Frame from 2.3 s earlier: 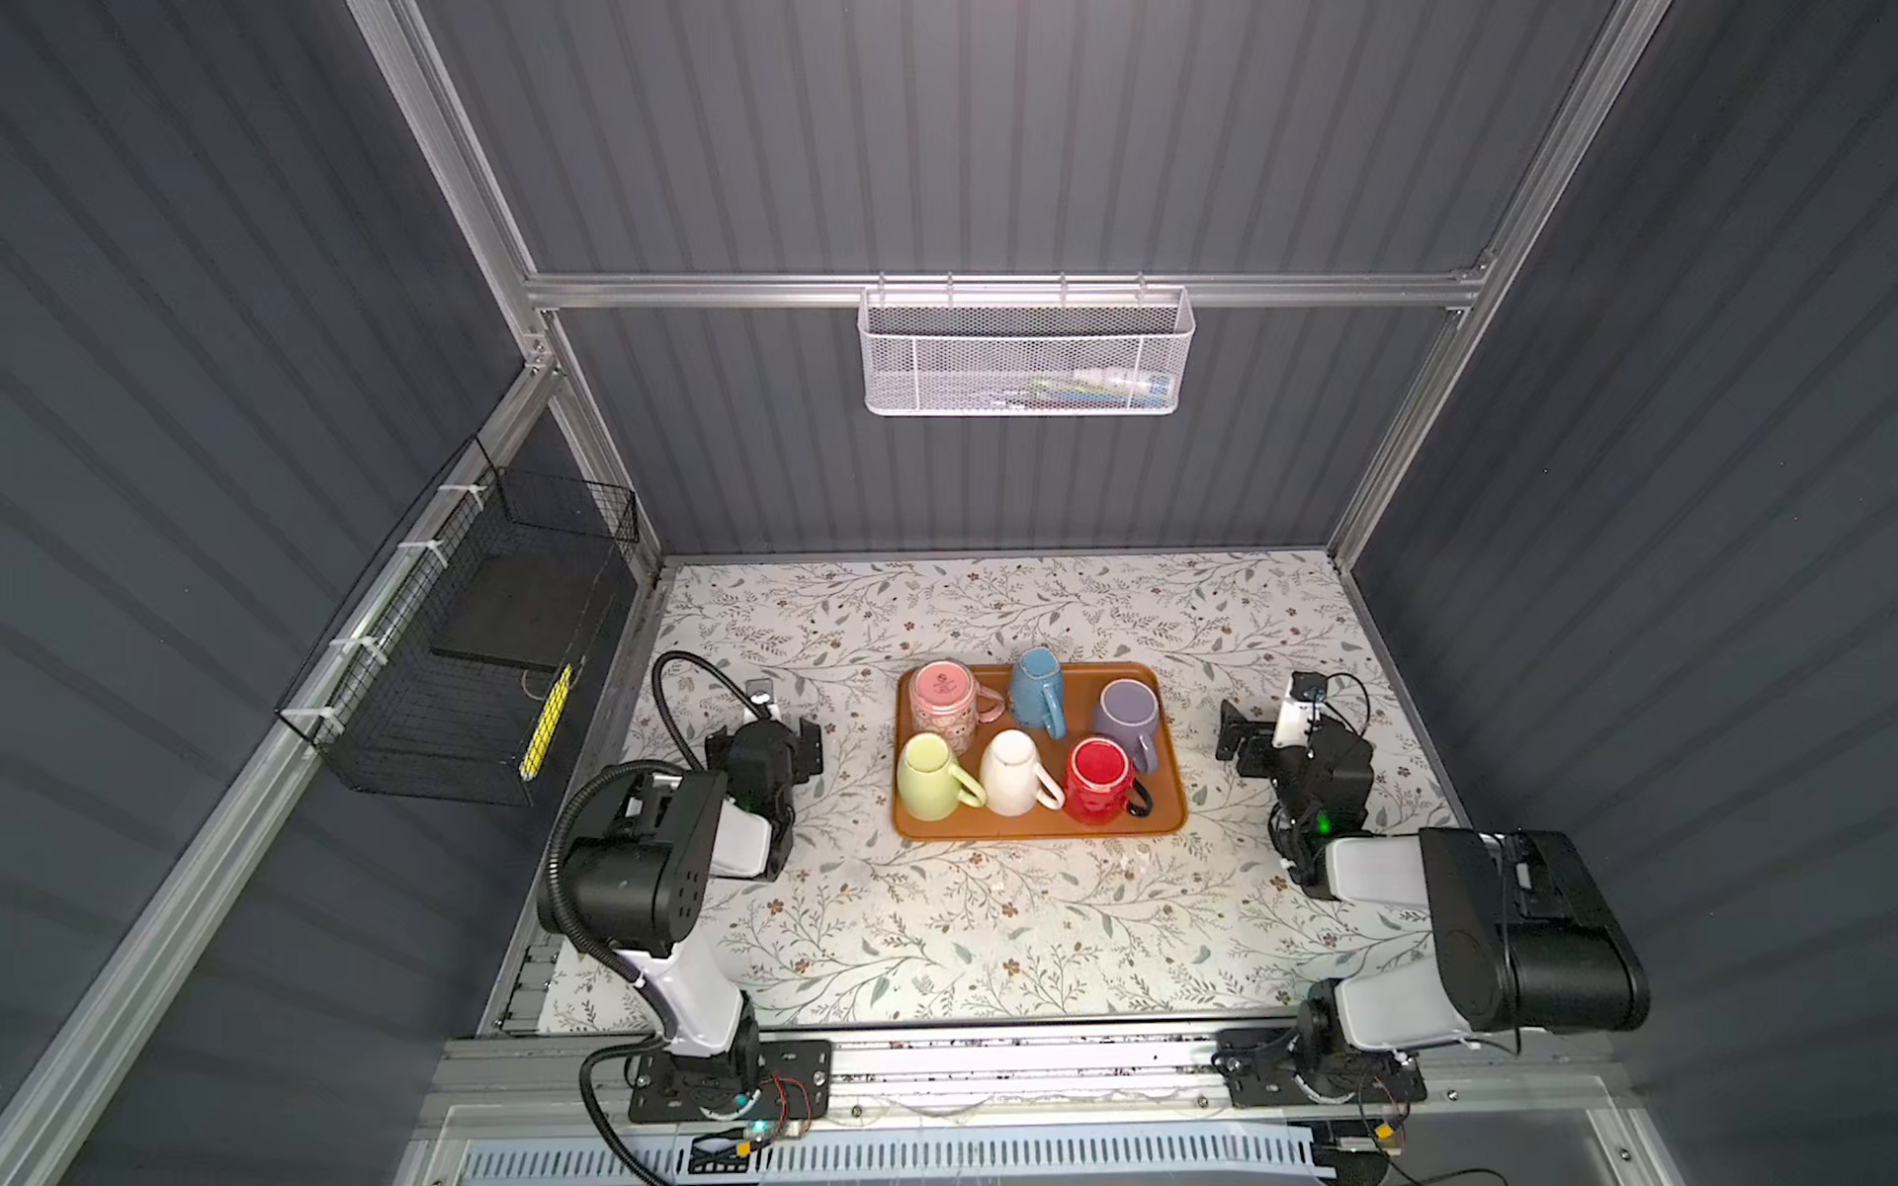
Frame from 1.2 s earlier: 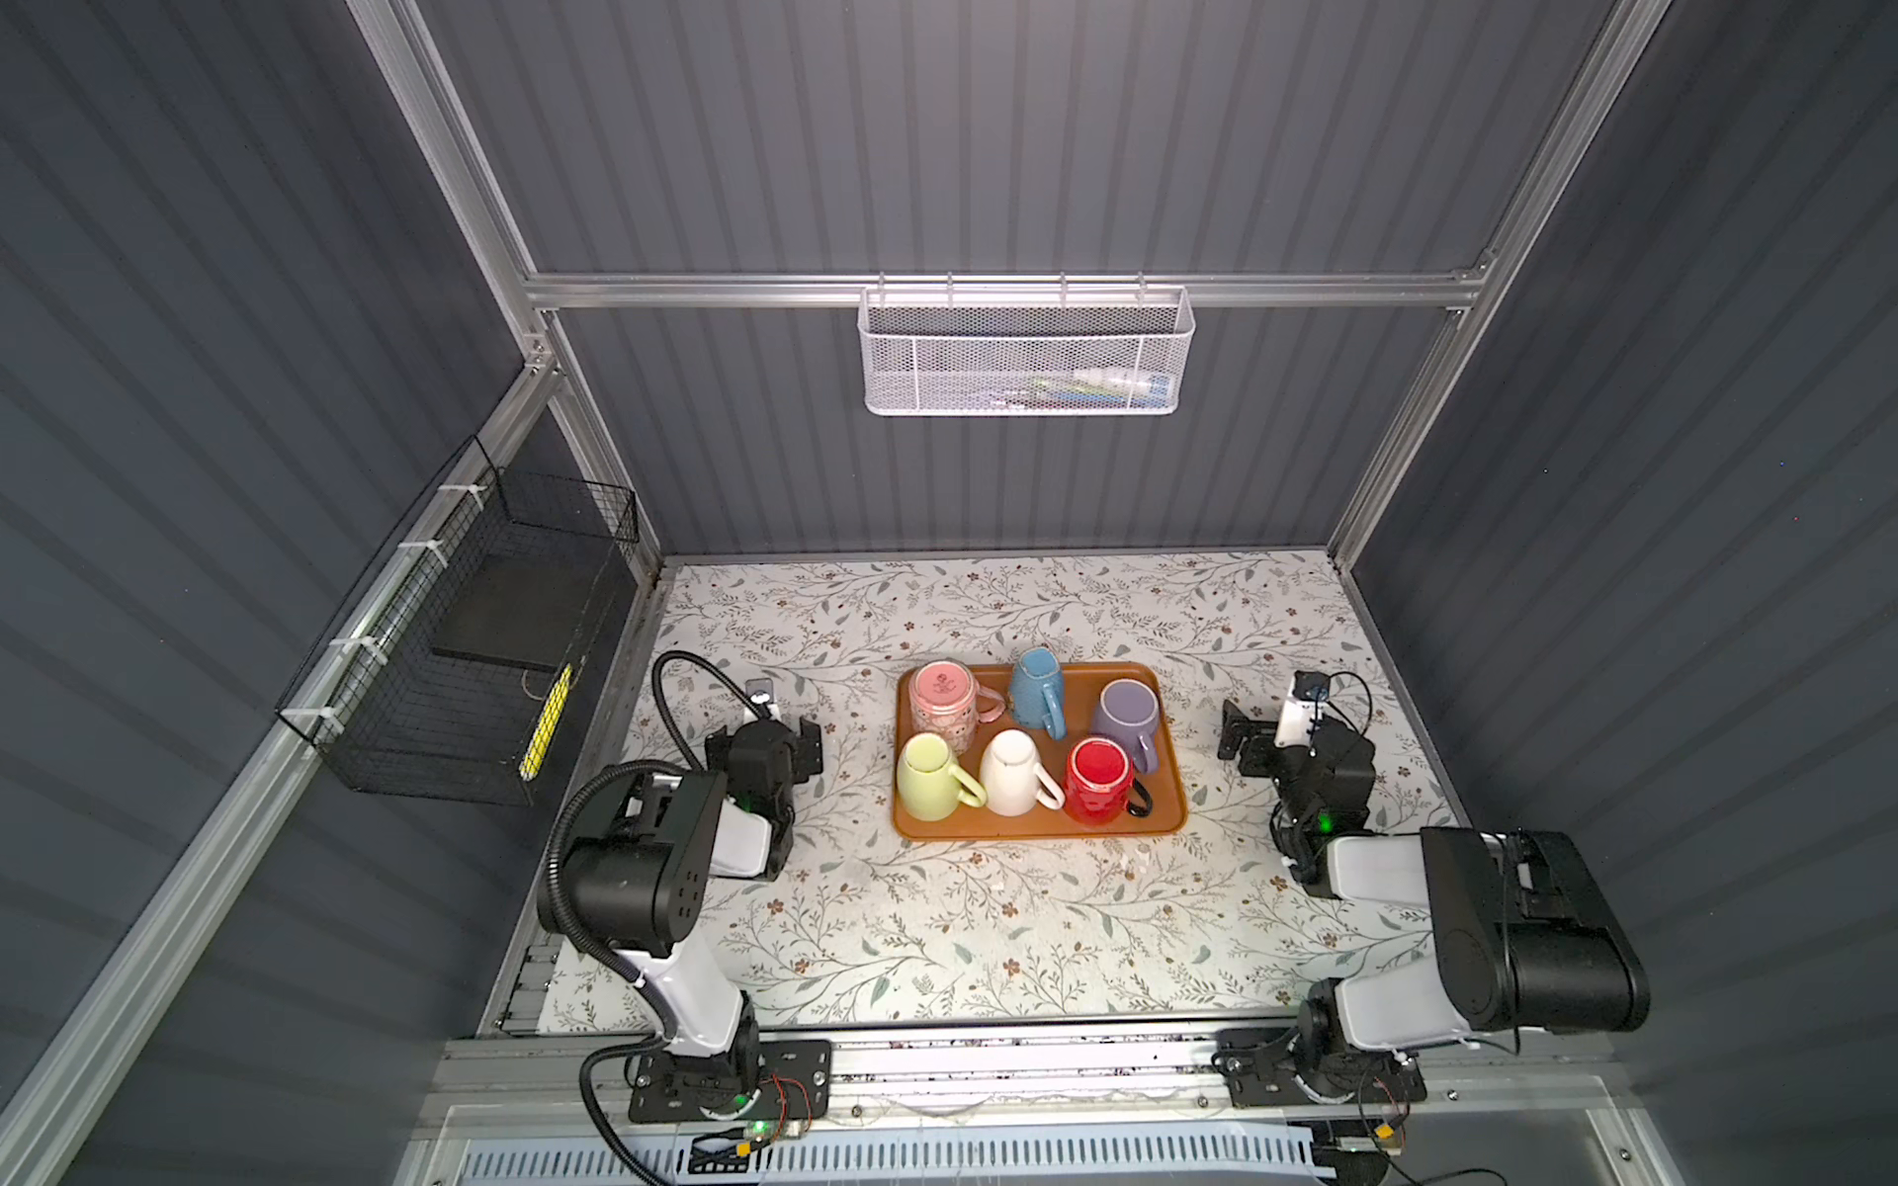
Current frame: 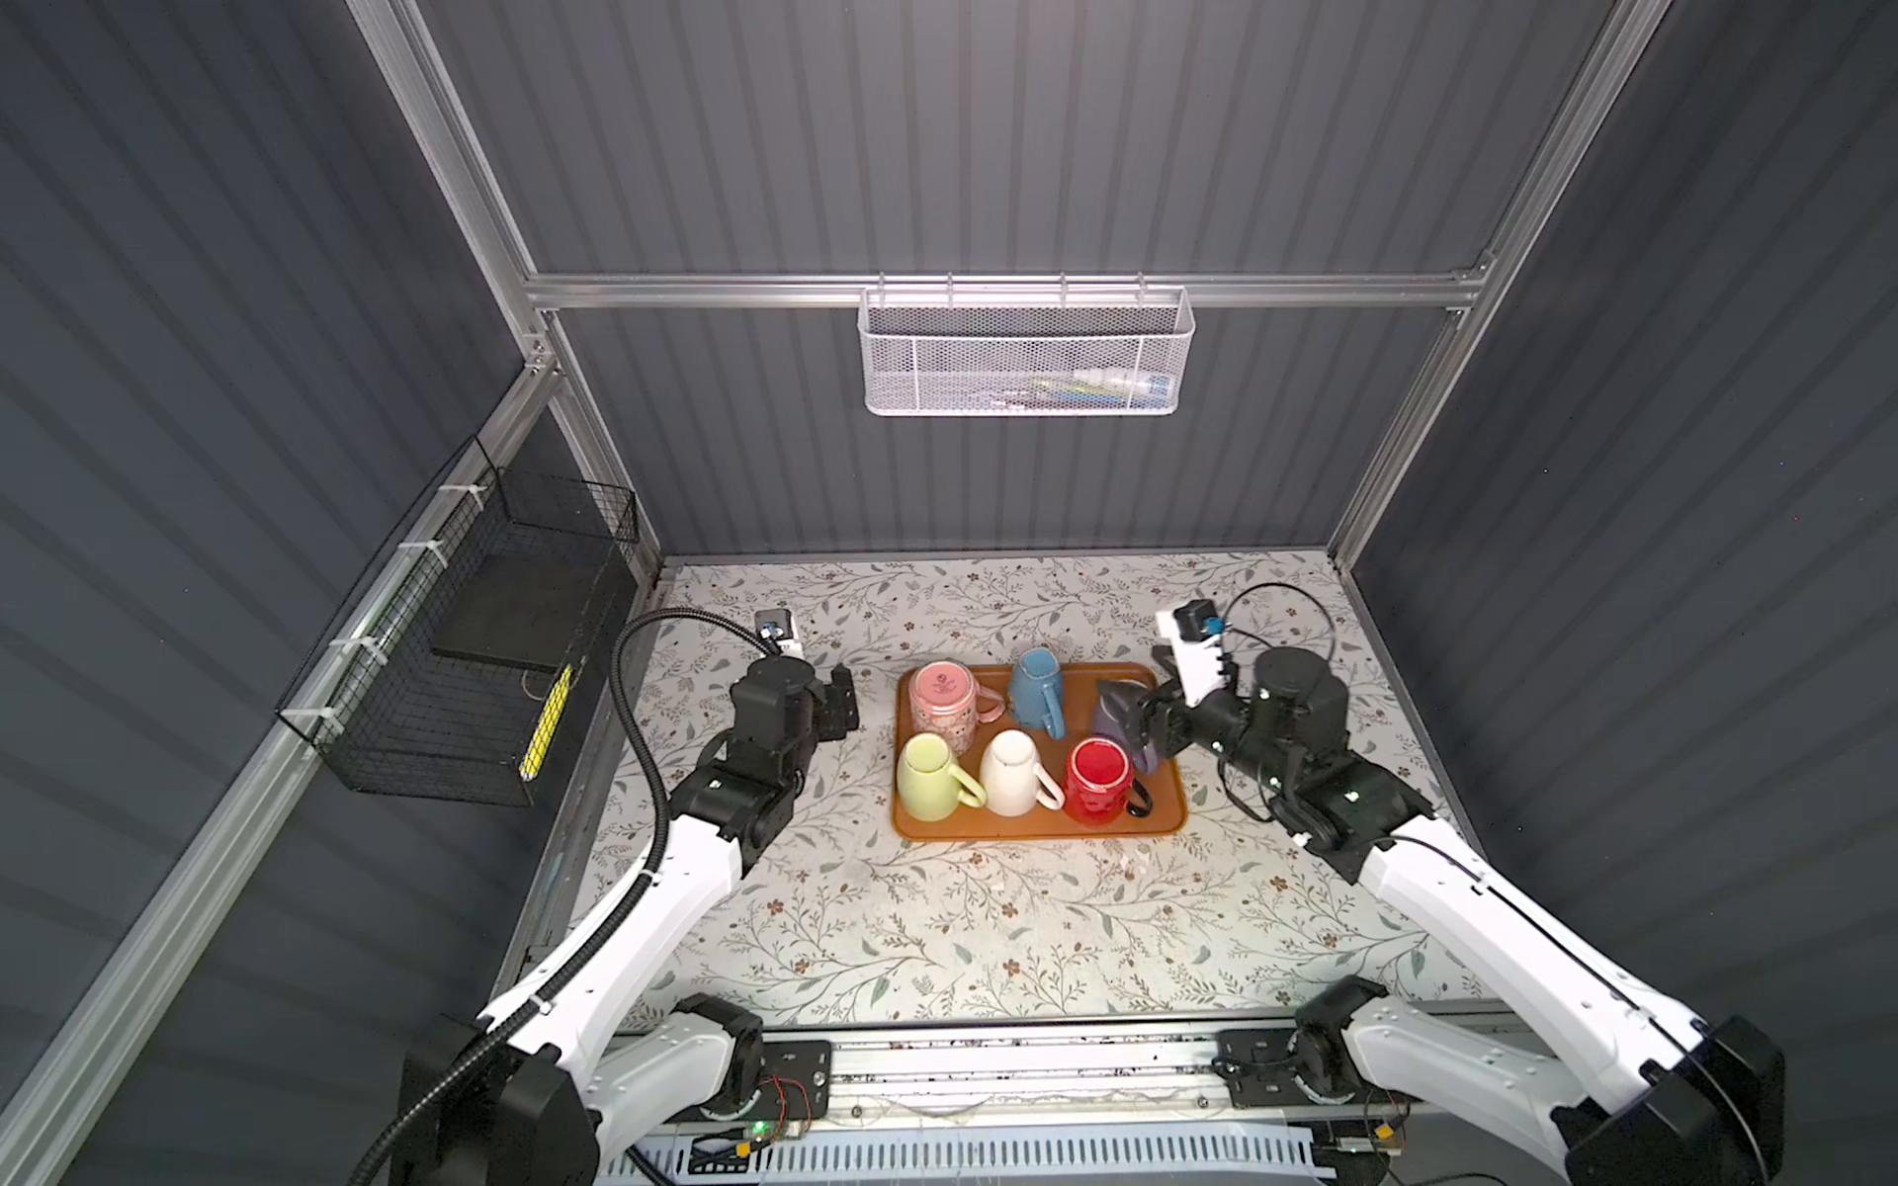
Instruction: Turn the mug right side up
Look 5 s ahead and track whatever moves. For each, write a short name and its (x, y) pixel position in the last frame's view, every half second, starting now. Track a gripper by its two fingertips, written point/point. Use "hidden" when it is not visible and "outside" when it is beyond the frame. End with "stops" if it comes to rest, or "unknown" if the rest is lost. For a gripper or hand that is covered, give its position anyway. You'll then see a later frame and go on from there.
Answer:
robot's left gripper: (777, 677)/(842, 670) (776, 736)/(844, 728) (781, 748)/(848, 740) (785, 745)/(851, 736) (785, 749)/(852, 739) (787, 751)/(853, 742) stops
robot's right gripper: (1098, 683)/(1151, 651) (963, 813)/(987, 768) (947, 816)/(967, 784) (947, 799)/(969, 768) (940, 803)/(959, 778) (940, 818)/(959, 796) (962, 782)/(991, 757) (951, 826)/(975, 802) (946, 823)/(968, 802) stops

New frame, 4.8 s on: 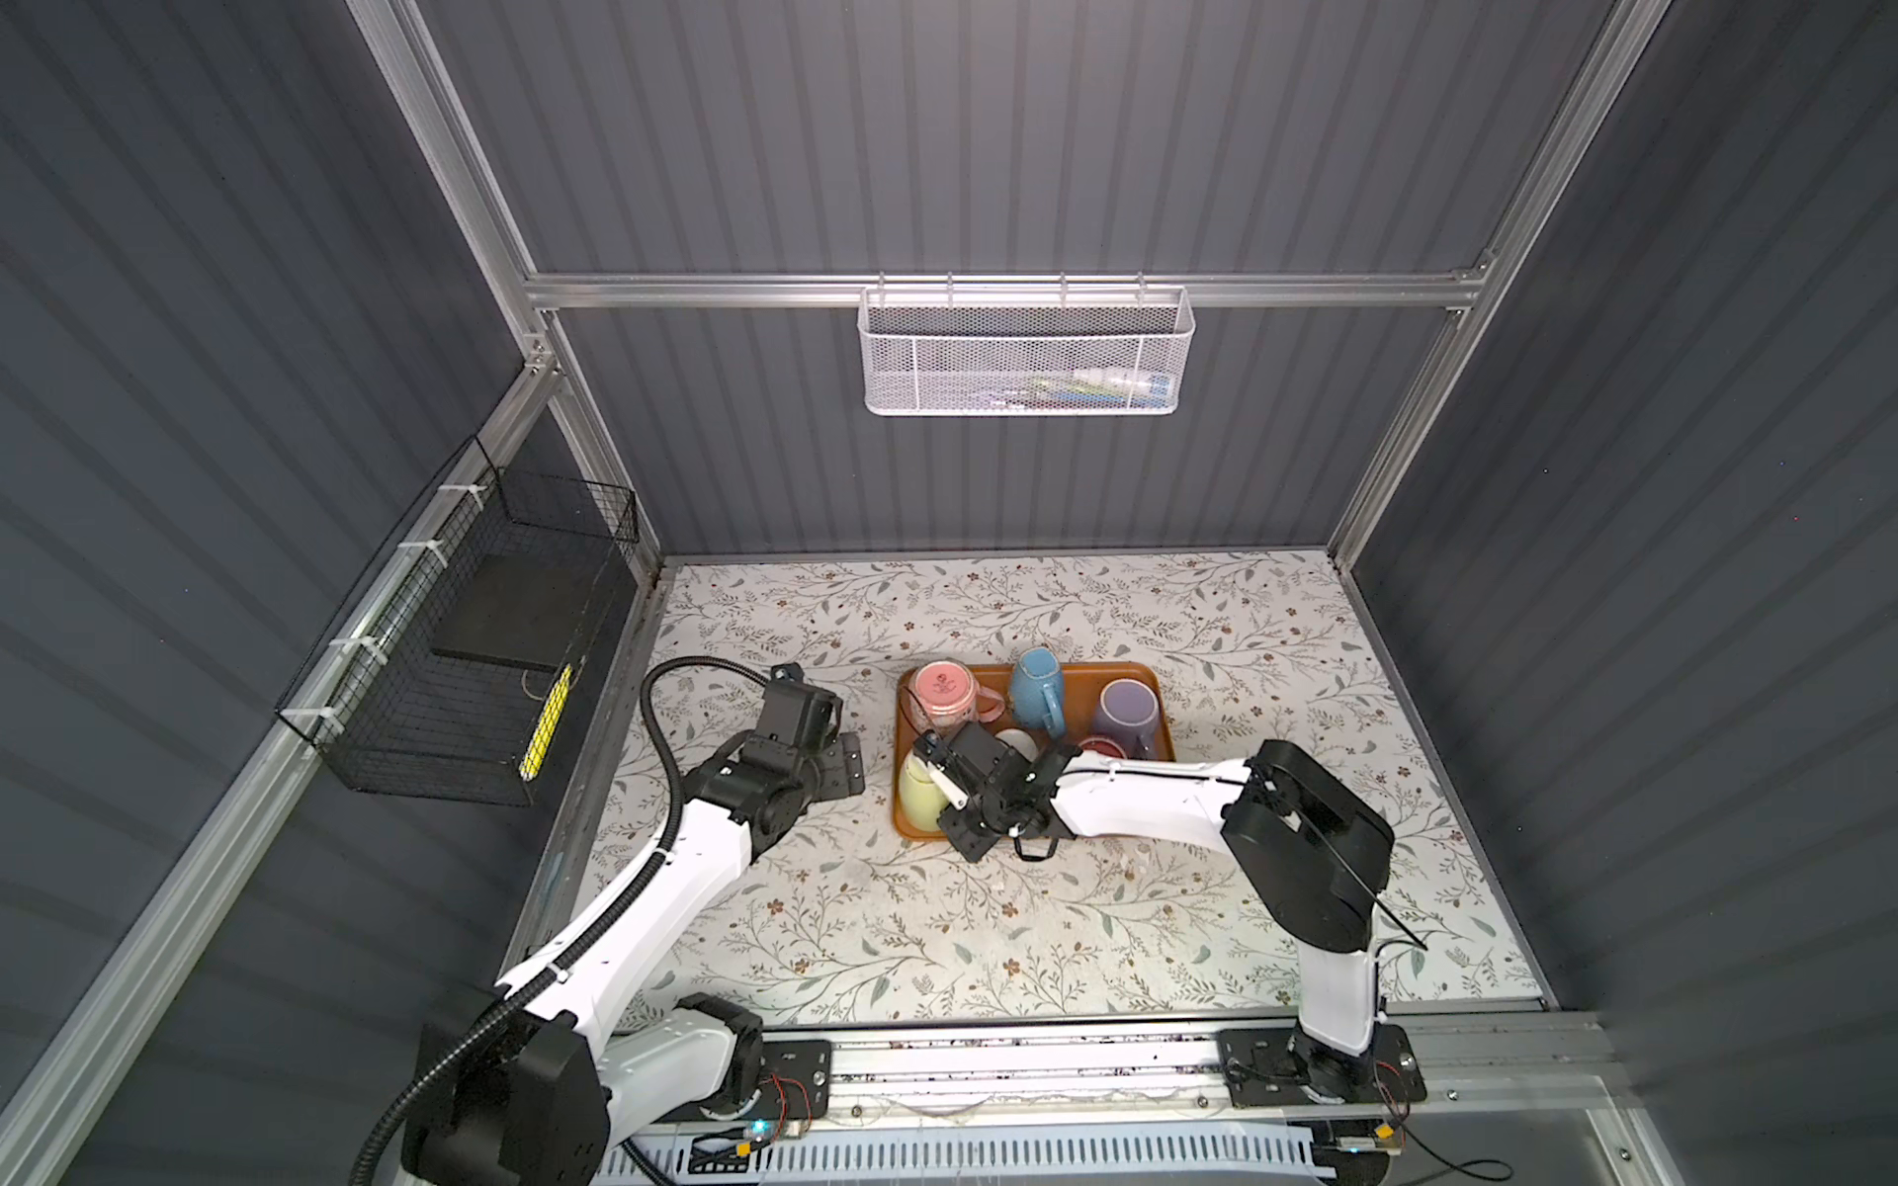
light green mug: (928, 789) (931, 789) (941, 747) (959, 705) (979, 664) (969, 663) stops
robot's left gripper: (782, 765)/(847, 756) (782, 765)/(847, 755) (788, 760)/(854, 751) (844, 714)/(893, 706) (912, 688)/(932, 692) (922, 671)/(932, 676) (955, 668)/(958, 672) stops
robot's right gripper: (950, 827)/(964, 813) (957, 819)/(965, 811) (960, 793)/(968, 786) (982, 732)/(990, 728) (981, 712)/(988, 708) (971, 712)/(976, 708) (963, 708)/(969, 703) (962, 702)/(967, 698) (957, 703)/(961, 699) stops

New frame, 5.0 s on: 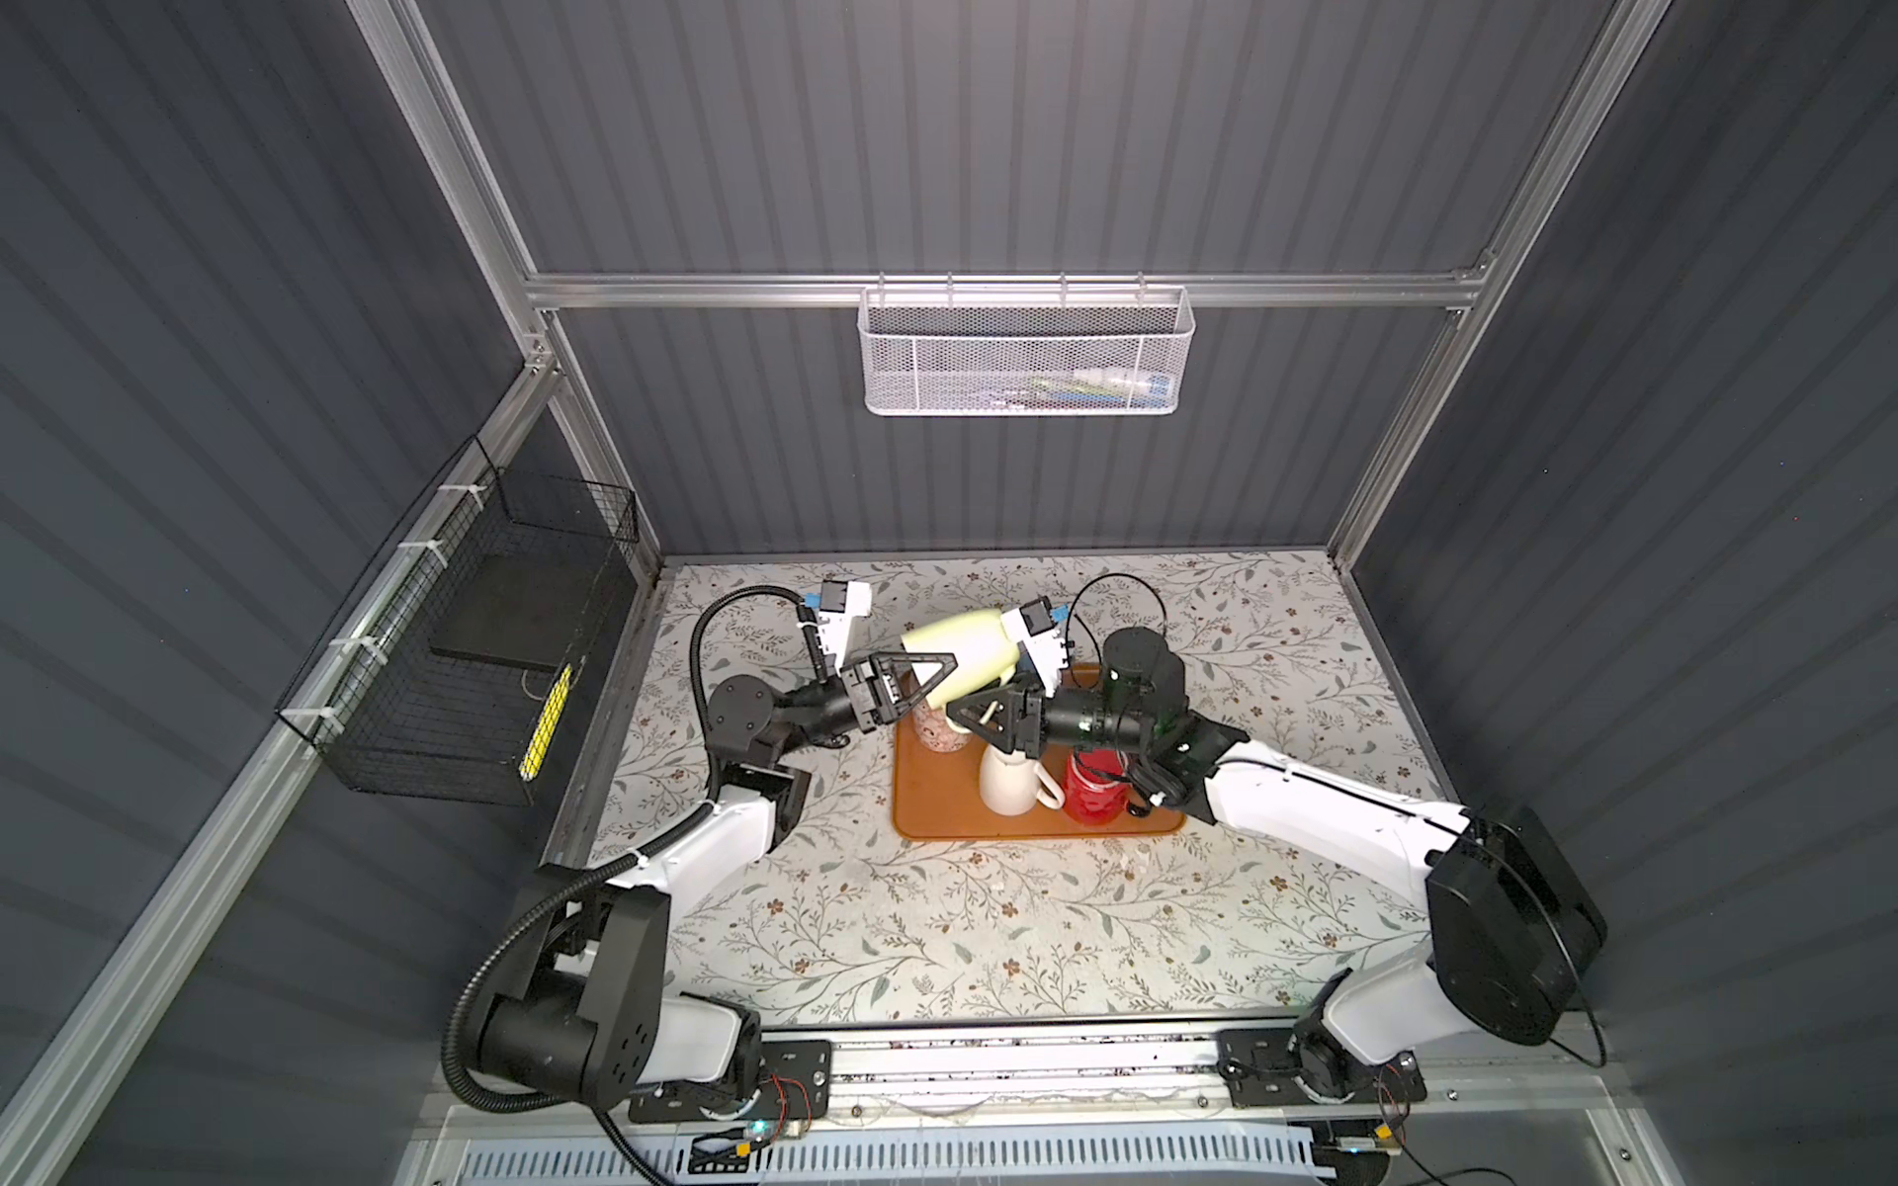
light green mug: (961, 658) (940, 681) (916, 700) (867, 690) (822, 654) (789, 616) (770, 619) (758, 632) stops
robot's left gripper: (957, 662)/(957, 662) (941, 682)/(943, 682) (918, 697)/(921, 698) (879, 693)/(884, 693) (839, 639)/(845, 640) (822, 585)/(827, 586) (765, 601)/(770, 601) (775, 620)/(780, 620) stops
robot's right gripper: (947, 709)/(958, 698) (960, 713)/(975, 701) (976, 703)/(992, 691) (989, 699)/(1006, 688) (1005, 719)/(1022, 708) (1008, 734)/(1025, 724) (1002, 741)/(1019, 731) (983, 749)/(1000, 739) stops

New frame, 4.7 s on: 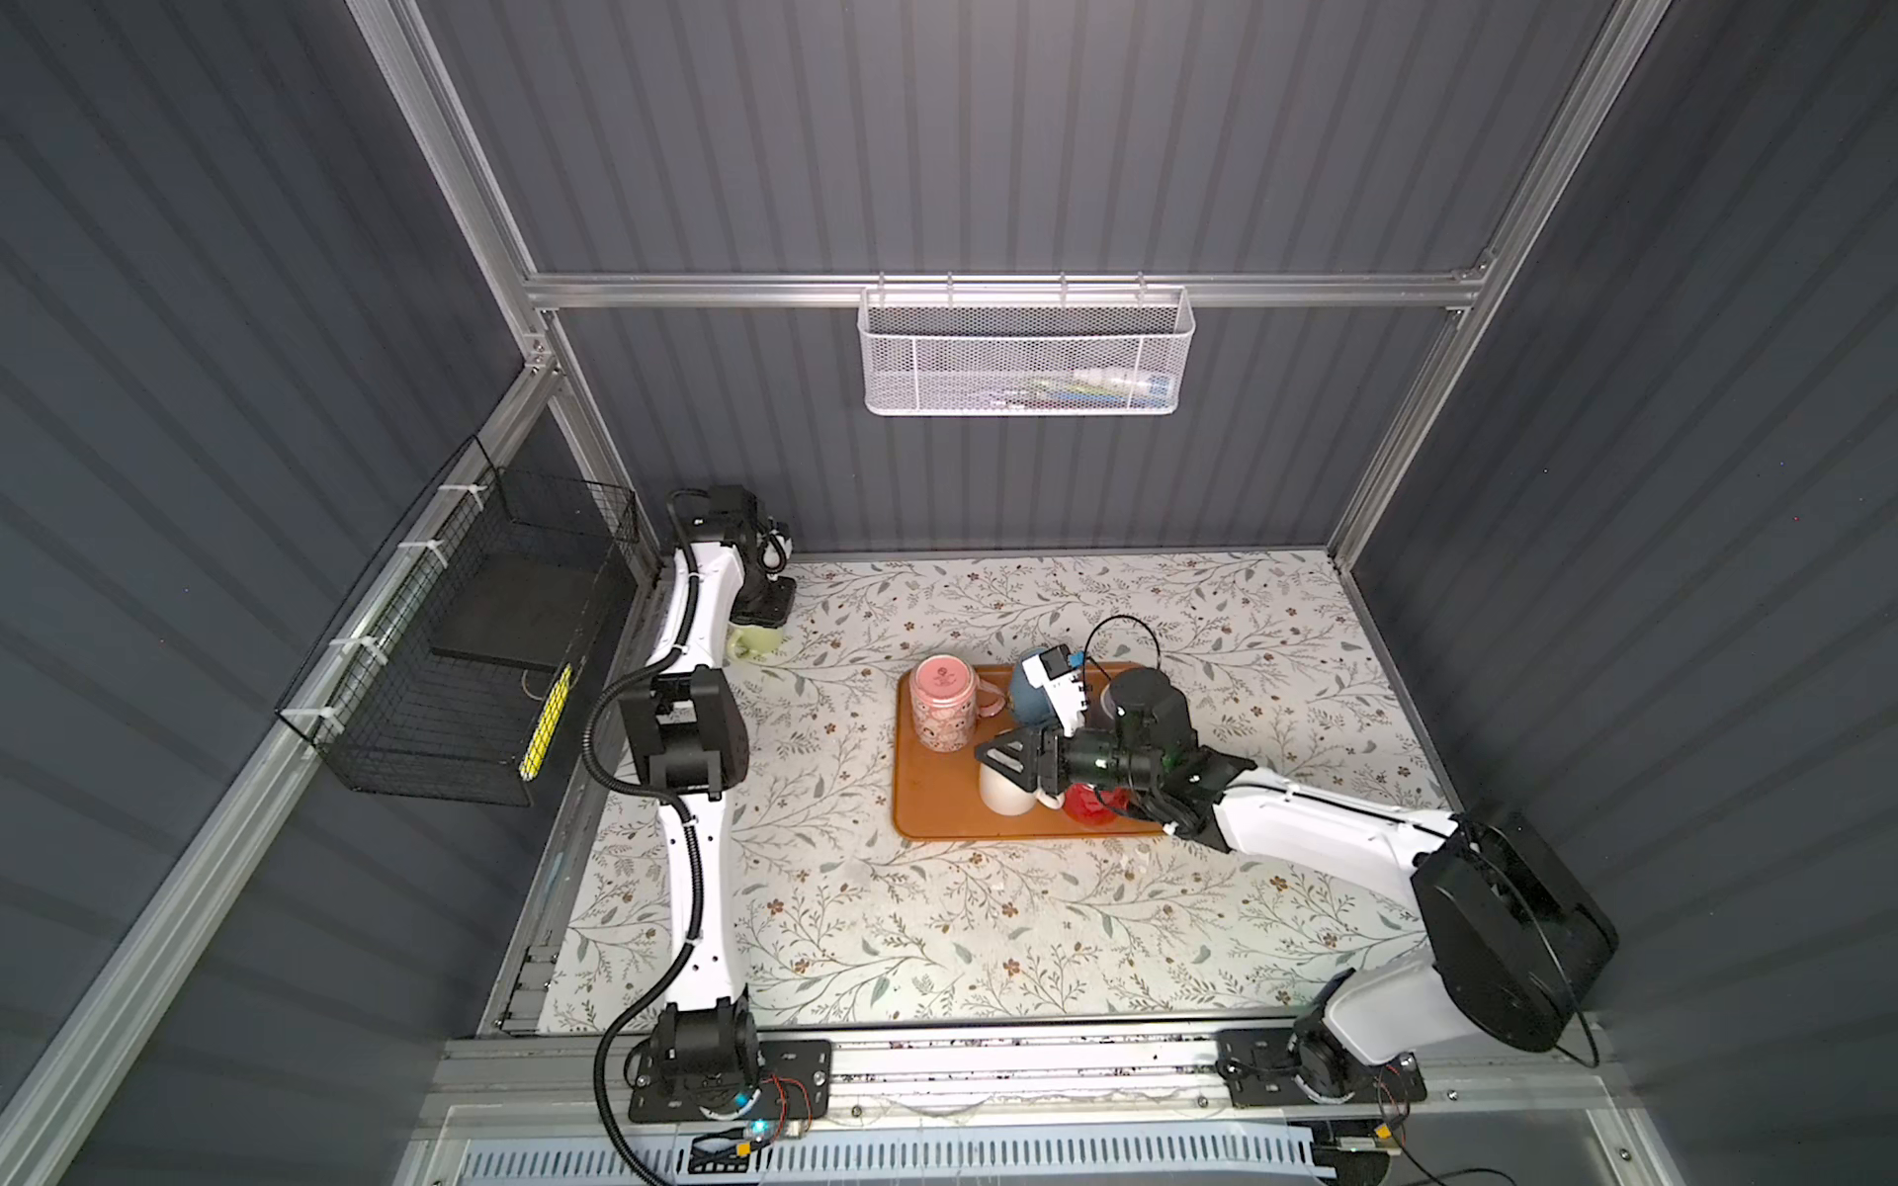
robot's left gripper: (767, 619)/(781, 622) (765, 615)/(783, 618) (760, 605)/(783, 609) (761, 559)/(788, 566) (826, 524)/(859, 539) (865, 658)/(896, 671) (899, 736)/(928, 749) stops
robot's right gripper: (975, 752)/(993, 743) (974, 753)/(992, 744) (975, 752)/(992, 743) (977, 751)/(995, 741) (1033, 739)/(1063, 716) (1047, 793)/(1081, 759) (1021, 801)/(1059, 762) (1010, 812)/(1052, 766) (1003, 810)/(1045, 763) (994, 816)/(1037, 771) (998, 832)/(1042, 790)

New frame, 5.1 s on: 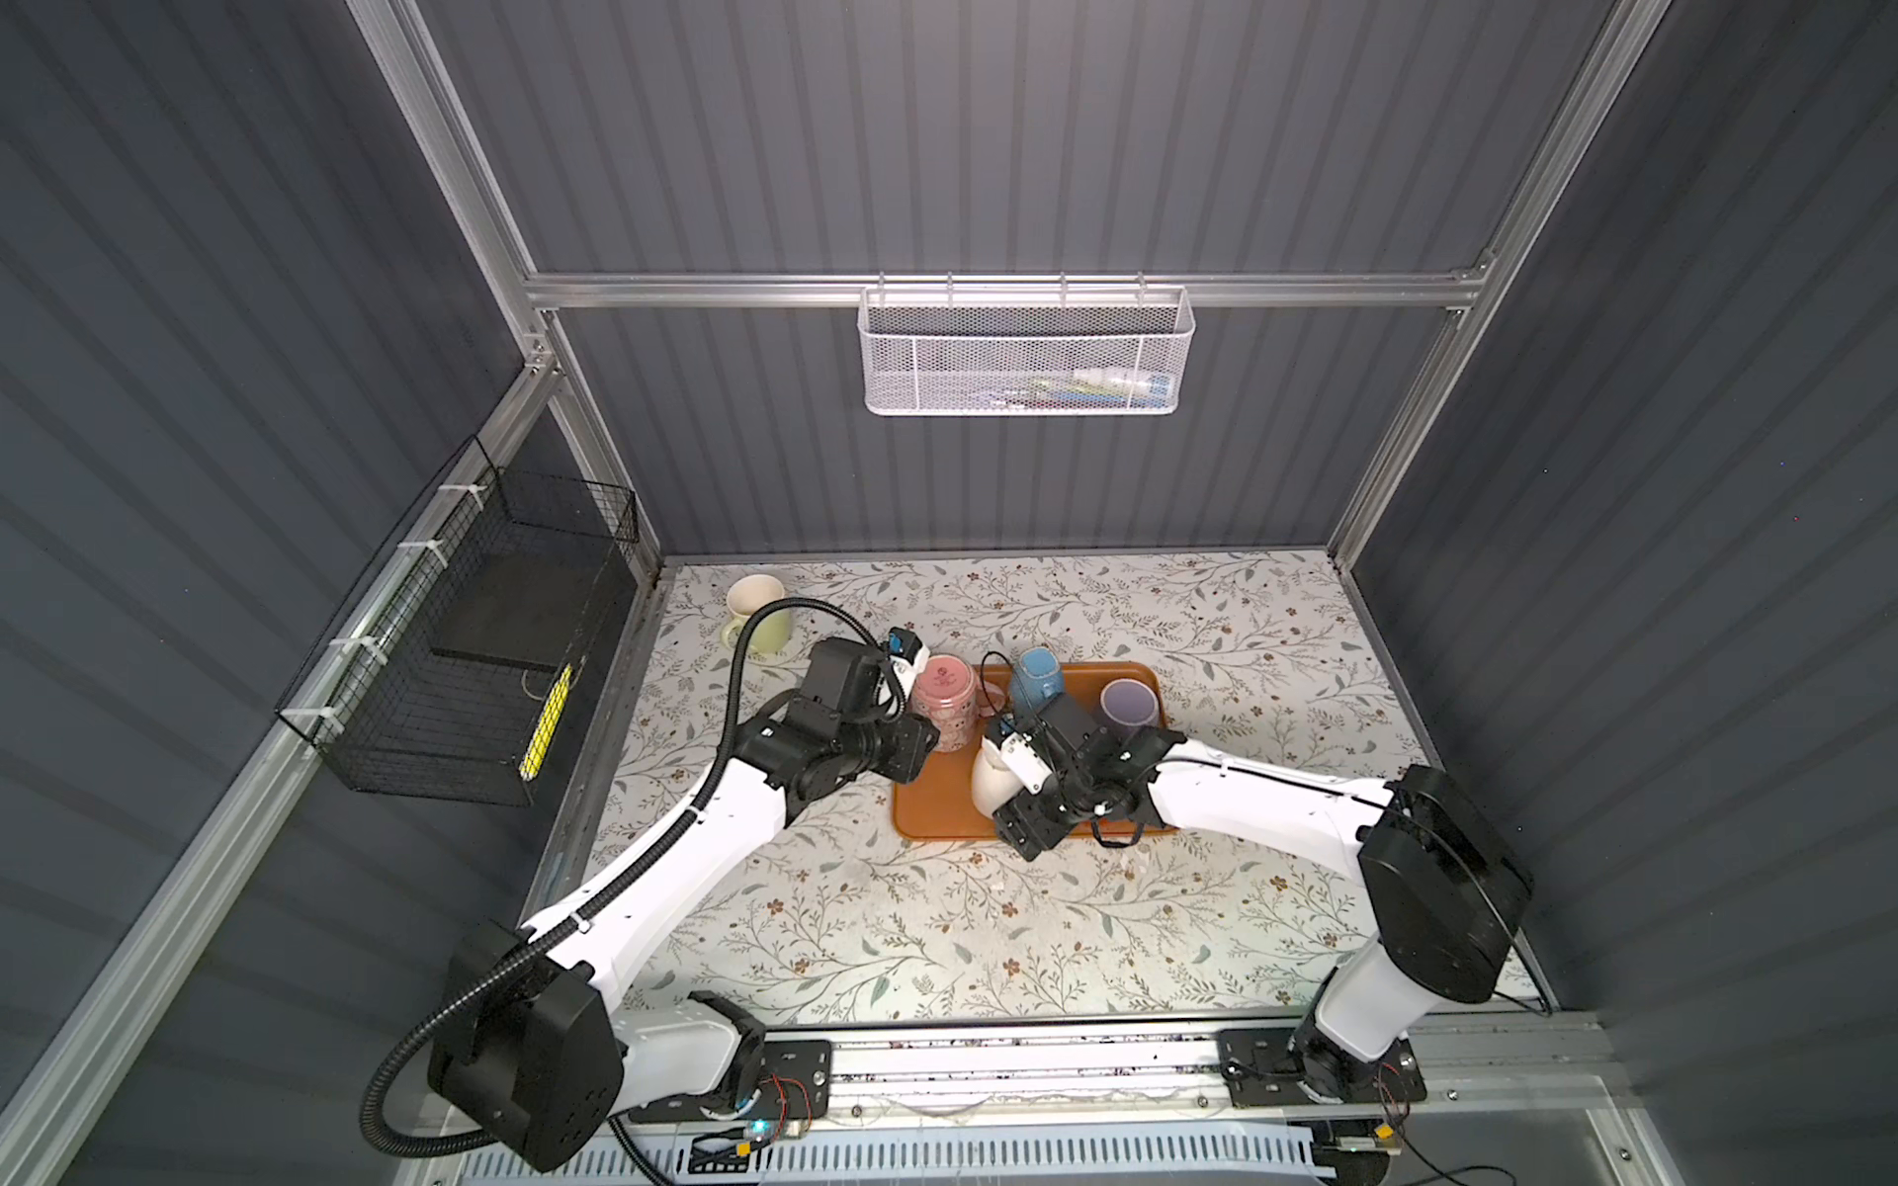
white mug: (1002, 780) (1002, 783) (1002, 783) (1002, 783) (1002, 783) (1002, 783) (1002, 783) (1005, 780) (1007, 776) (1014, 756) (1023, 724)
robot's right gripper: (999, 833)/(1043, 791) (989, 837)/(1034, 797) (1000, 827)/(1040, 793) (1011, 827)/(1045, 800) (1009, 825)/(1039, 802) (1014, 823)/(1038, 804) (1020, 818)/(1036, 806) (1025, 814)/(1033, 808) (1029, 814)/(1037, 808) (1033, 792)/(1042, 787) (1039, 762)/(1047, 757)

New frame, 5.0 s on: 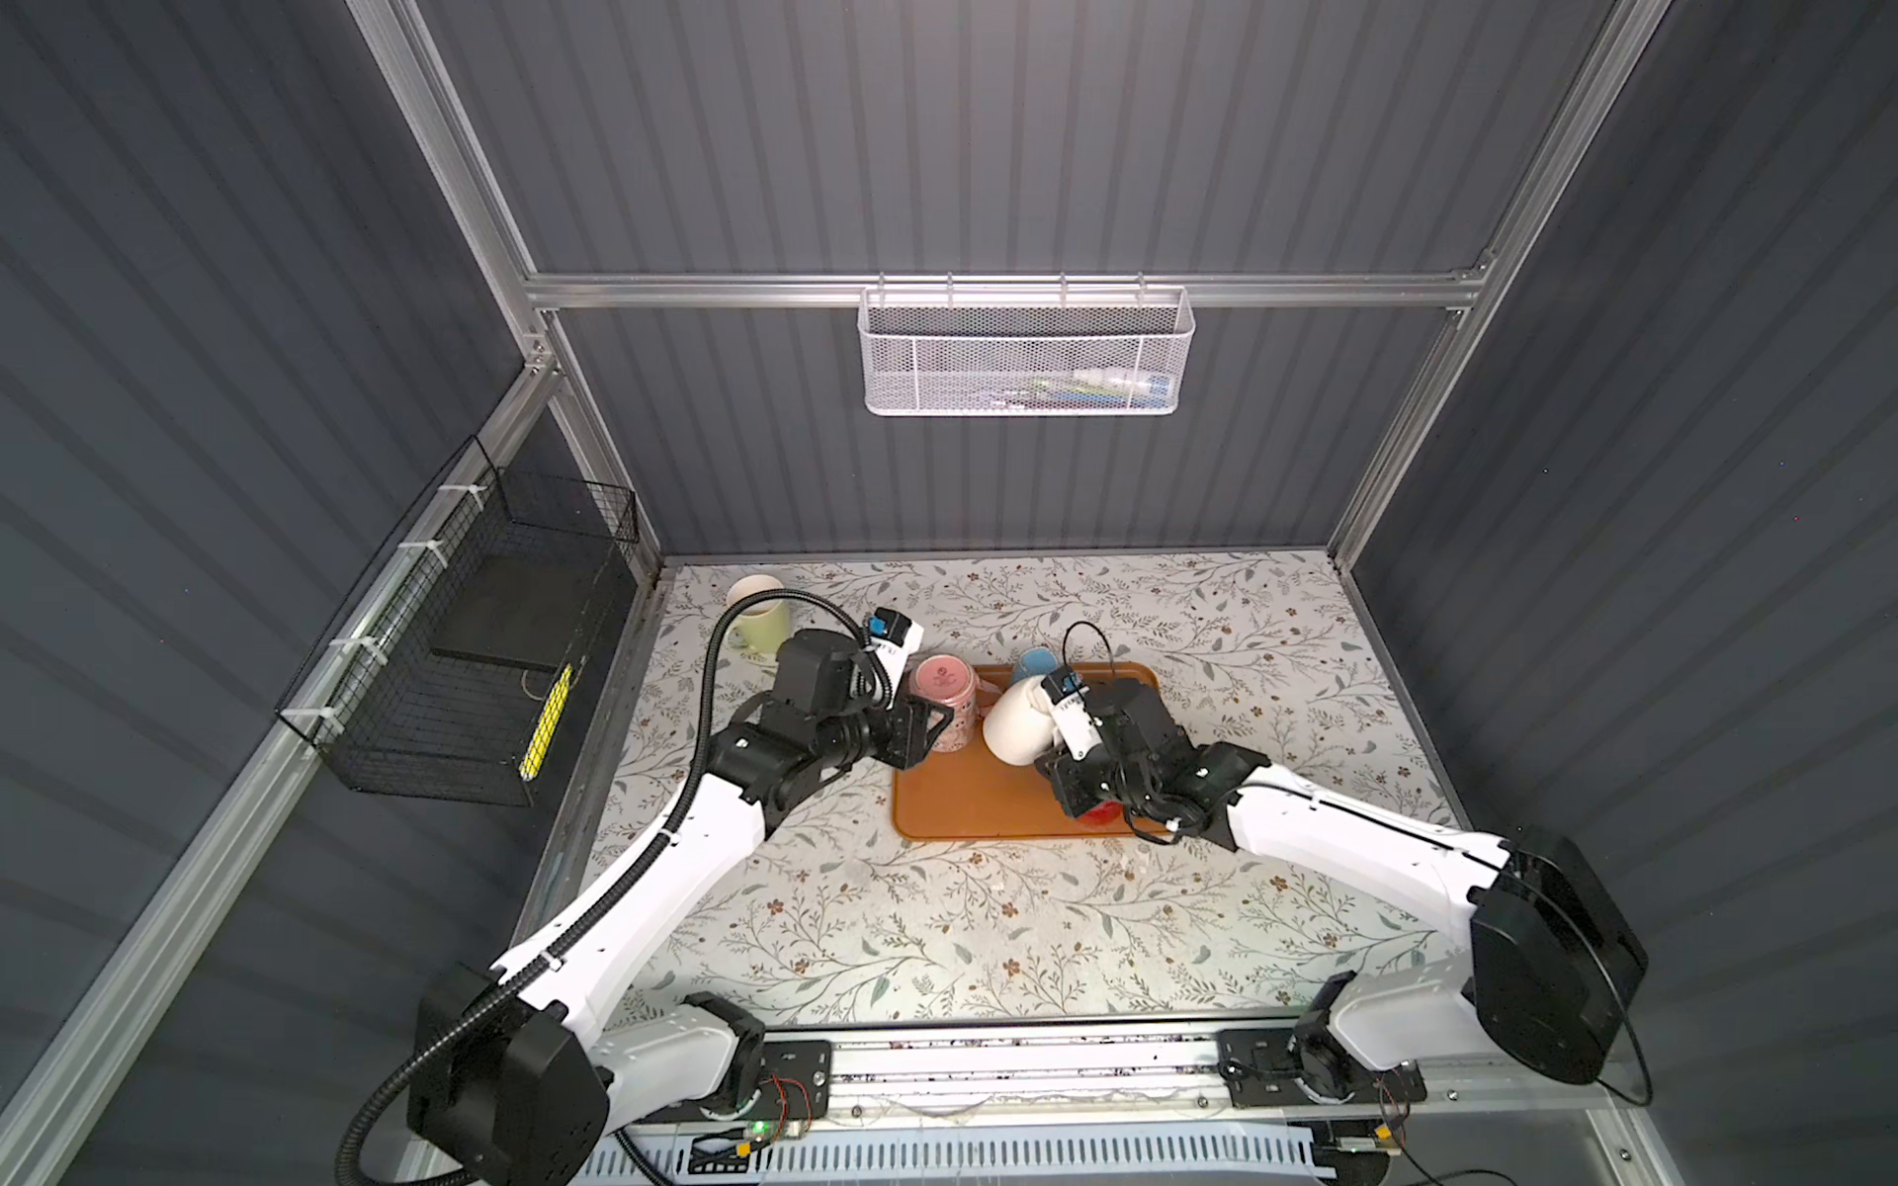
white mug: (1023, 723) (1036, 698) (1050, 673) (1048, 661) (1046, 649) (1044, 637) (1047, 630) stops
robot's left gripper: (921, 703)/(949, 713) (938, 686)/(959, 693) (969, 680)/(981, 688) (975, 676)/(986, 685) (989, 652)/(998, 663) (1006, 647)/(1014, 658) (1023, 638)/(1029, 650) (1042, 633)/(1045, 645) stops
robot's right gripper: (1039, 762)/(1047, 757) (1051, 743)/(1059, 739) (1053, 717)/(1060, 712) (1045, 709)/(1052, 704) (1038, 696)/(1044, 692) (1035, 685)/(1040, 681) (1034, 676)/(1039, 672) stops

